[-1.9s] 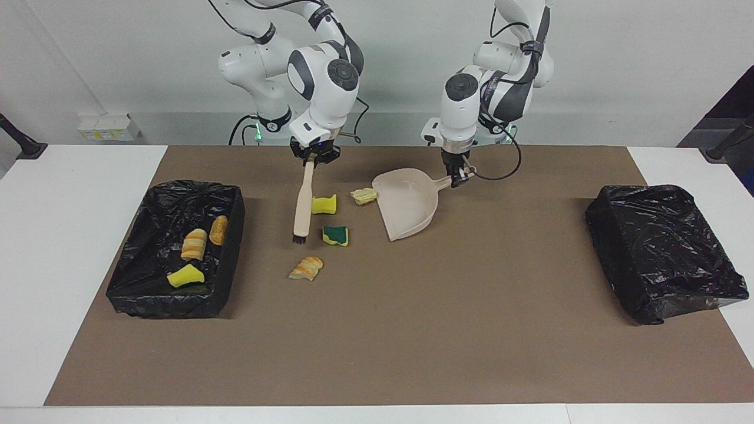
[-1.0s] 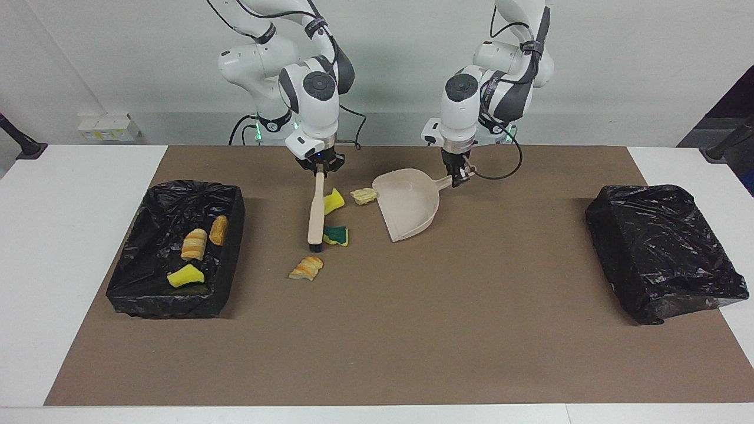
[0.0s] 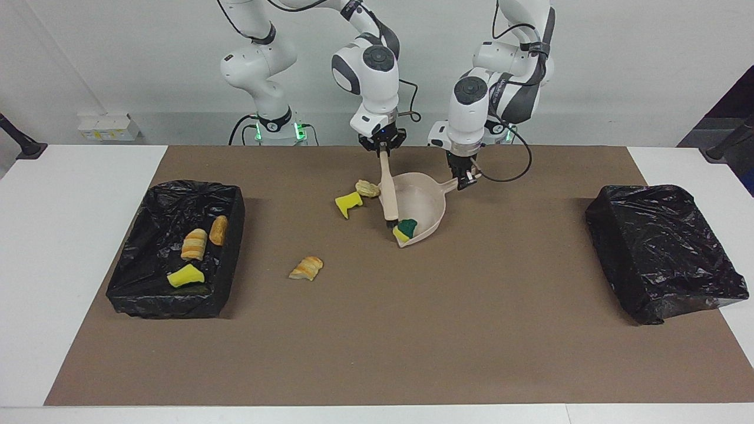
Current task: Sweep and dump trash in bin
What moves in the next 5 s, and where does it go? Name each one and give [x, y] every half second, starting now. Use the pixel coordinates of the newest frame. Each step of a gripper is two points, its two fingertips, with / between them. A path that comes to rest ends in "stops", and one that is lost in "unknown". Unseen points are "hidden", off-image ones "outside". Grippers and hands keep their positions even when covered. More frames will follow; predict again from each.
beige hand brush: [388, 187] [370, 178] [342, 180] [328, 177] [349, 181] [358, 184] [367, 187] [306, 240] [275, 258] [306, 252] [359, 238]
beige dustpan: [417, 205] [419, 208] [415, 203] [408, 192] [407, 192] [414, 205] [421, 219] [432, 246] [439, 253] [438, 247] [432, 240]
green and yellow sponge: [405, 230] [407, 230] [401, 223] [396, 212] [396, 212] [404, 226] [412, 240] [424, 270] [428, 277] [428, 271] [422, 264]
yellow sponge piece: [349, 204] [349, 204] [349, 204] [349, 204] [360, 197] [386, 205] [412, 214] [425, 240] [432, 246] [432, 241] [425, 235]
pale bread piece: [368, 188] [368, 188] [368, 188] [368, 188] [370, 184] [386, 190] [403, 197] [409, 221] [414, 227] [415, 223] [409, 218]
striped croissant piece: [306, 269] [306, 269] [306, 269] [306, 269] [306, 269] [306, 269] [306, 269] [306, 269] [306, 269] [325, 258] [374, 244]
robot's left gripper: [456, 182]/[460, 189] [465, 191]/[469, 198] [457, 185]/[460, 192] [448, 171]/[451, 179] [447, 169]/[451, 176] [450, 178]/[454, 185] [464, 195]/[468, 203] [481, 222]/[486, 231] [488, 228]/[493, 237] [485, 224]/[490, 232] [481, 219]/[486, 227]
robot's right gripper: [379, 157]/[387, 156] [368, 135]/[376, 134] [338, 147]/[346, 148] [330, 143]/[338, 144] [354, 147]/[362, 148] [375, 137]/[383, 137] [364, 148]/[373, 147] [297, 206]/[307, 205] [262, 221]/[272, 220] [299, 215]/[308, 215] [356, 203]/[364, 203]

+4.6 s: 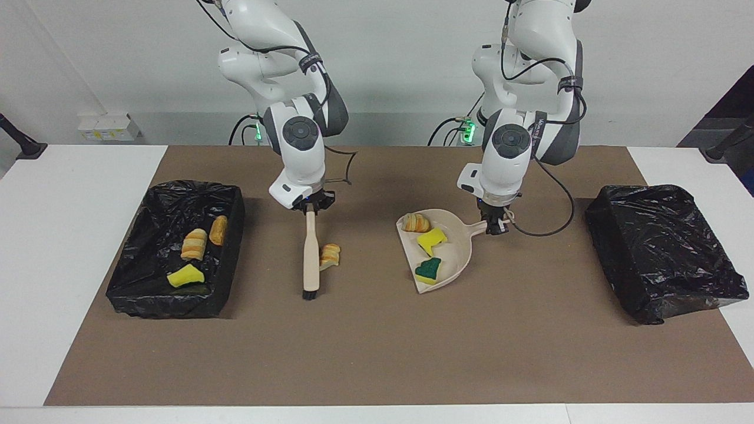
beige hand brush: [311, 251] [367, 236] [396, 216] [395, 200] [360, 191] [347, 184] [367, 177] [391, 174] [398, 174] stops
beige dustpan: [438, 246] [431, 239] [425, 236] [435, 239] [455, 244] [500, 248] [567, 243] [639, 226] [691, 228] [712, 229] [725, 214]
green and yellow sponge: [428, 270] [421, 263] [419, 258] [428, 262] [451, 267] [498, 273] [565, 269] [635, 251] [682, 255] [688, 262] [687, 270]
yellow sponge piece: [432, 240] [424, 234] [433, 232] [444, 242] [468, 249] [514, 252] [582, 249] [655, 234] [706, 234] [713, 238] [695, 245]
pale bread piece: [415, 223] [409, 218] [414, 211] [423, 216] [442, 221] [484, 222] [547, 217] [616, 203] [660, 206] [657, 218] [663, 223]
striped croissant piece: [328, 257] [381, 242] [409, 229] [425, 232] [448, 237] [491, 240] [556, 235] [626, 220] [675, 222] [673, 236] [666, 243]
robot's left gripper: [485, 224]/[490, 232] [479, 217]/[483, 226] [469, 216]/[474, 224] [478, 223]/[482, 231] [502, 228]/[507, 237] [548, 229]/[553, 239] [624, 228]/[631, 239] [700, 211]/[708, 221] outside outside outside
robot's right gripper: [306, 213]/[315, 213] [362, 201]/[371, 200] [395, 182]/[403, 182] [400, 167]/[408, 168] [361, 153]/[370, 154] [348, 149]/[357, 150] [371, 145]/[380, 145] [389, 146]/[397, 146] [390, 149]/[398, 148] [389, 156]/[409, 156] [368, 169]/[398, 170]

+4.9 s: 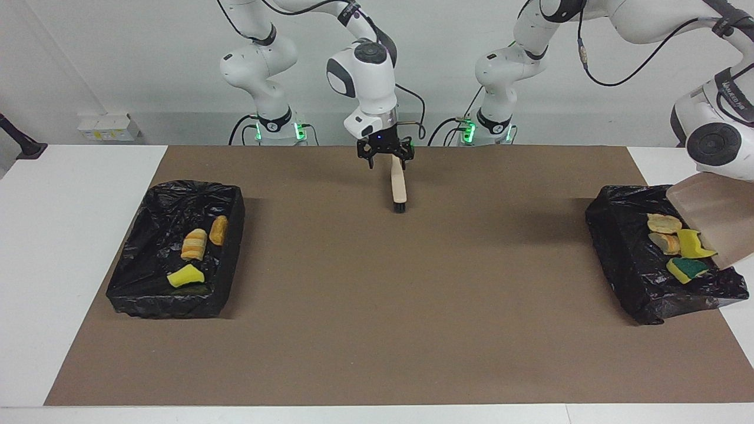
beige dustpan: [723, 216] [733, 202] [670, 231] [599, 249] [519, 283] [473, 280] [435, 282] [422, 287] stops
robot's left gripper: outside outside [728, 178]/[741, 186] [638, 203]/[650, 211] [541, 231]/[553, 236] [475, 231]/[486, 234] [421, 225]/[431, 225] [407, 237]/[417, 236] [417, 242]/[446, 238] [468, 237]/[504, 234] [541, 221]/[580, 222]
robot's right gripper: [374, 167]/[403, 168] [311, 199]/[344, 203] [227, 183]/[266, 189] [177, 131]/[221, 136] [156, 137]/[201, 141] [169, 135]/[212, 139] [186, 131]/[230, 134] [188, 137]/[234, 139] [191, 136]/[235, 140] stops

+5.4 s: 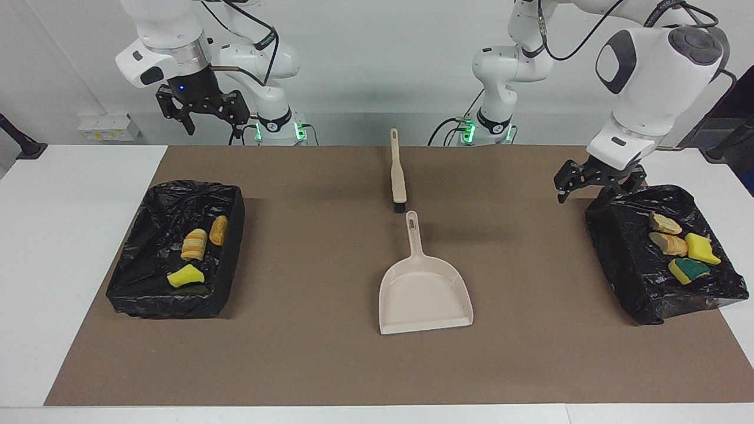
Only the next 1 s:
robot's left gripper: [563, 200]/[605, 203] [568, 180]/[610, 182] [569, 174]/[611, 177]

